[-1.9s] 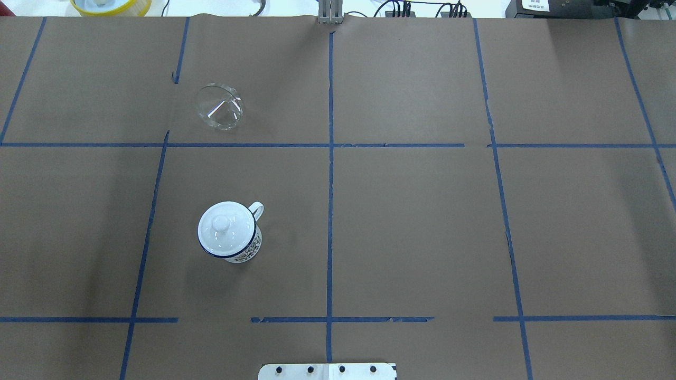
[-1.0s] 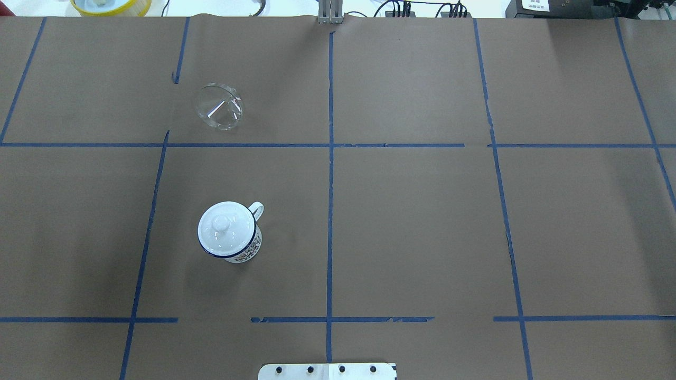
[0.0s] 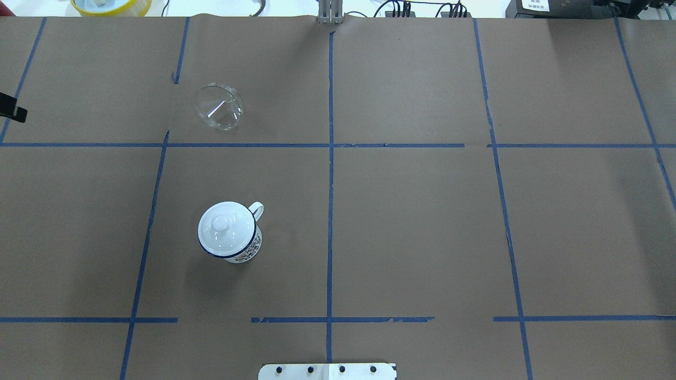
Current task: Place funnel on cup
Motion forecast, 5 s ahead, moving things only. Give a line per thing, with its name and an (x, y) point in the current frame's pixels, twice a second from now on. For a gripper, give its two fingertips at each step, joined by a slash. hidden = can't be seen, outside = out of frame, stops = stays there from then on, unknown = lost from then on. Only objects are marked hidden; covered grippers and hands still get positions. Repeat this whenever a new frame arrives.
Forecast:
robot's left gripper: outside/(21, 117) (60, 135)/(108, 142) (121, 160)/(167, 164) (176, 199)/(224, 199) (192, 212)/(237, 210) (202, 223)/(241, 222) (206, 225)/(240, 223) (210, 225)/(237, 224) (210, 224)/(237, 224) (209, 226)/(232, 225) (212, 224)/(229, 224)

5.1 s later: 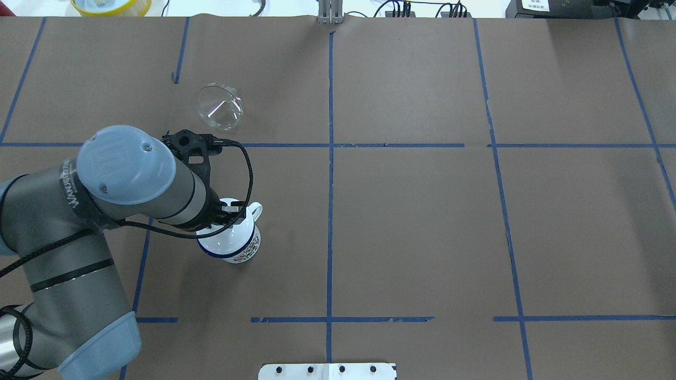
white ceramic lid: (225, 226) (209, 211) (163, 190) (164, 196) (166, 201) (168, 205) stops
robot's left gripper: (212, 223)/(229, 223) (186, 193)/(205, 192) (149, 187)/(167, 189) (152, 192)/(168, 192) (151, 197)/(167, 198) (156, 203)/(171, 204) (153, 203)/(180, 205) (156, 206)/(198, 207) (180, 174)/(220, 160) (206, 138)/(232, 109) (216, 121)/(237, 91)

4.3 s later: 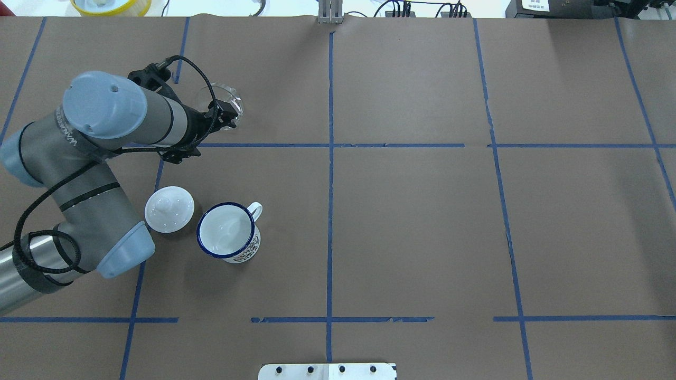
clear glass funnel: (220, 107) (220, 107) (220, 107) (220, 107) (219, 104) (197, 87) (173, 93) (179, 155) (191, 201) (205, 220) (213, 222)
robot's left gripper: (199, 150)/(231, 125) (215, 127)/(237, 96) (214, 113)/(234, 82) (219, 103)/(236, 76) (225, 91)/(233, 79) (217, 53)/(218, 52) (184, 56)/(186, 54) (187, 112)/(189, 110) (225, 188)/(227, 186) (236, 207)/(238, 206) (242, 209)/(244, 208)

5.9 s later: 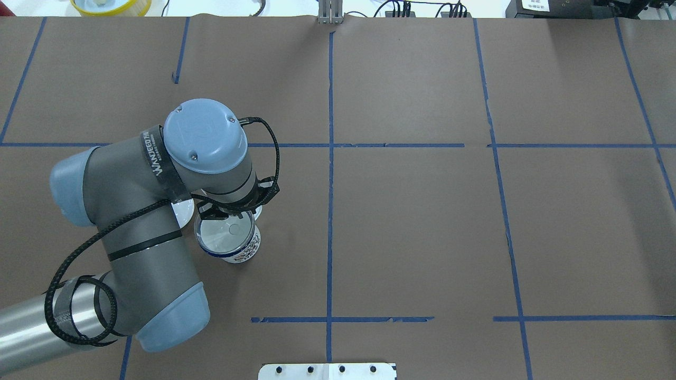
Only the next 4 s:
robot's left gripper: (235, 216)/(257, 208) (224, 213)/(270, 197) (195, 148)/(244, 140) (62, 61)/(115, 68) outside outside outside outside outside

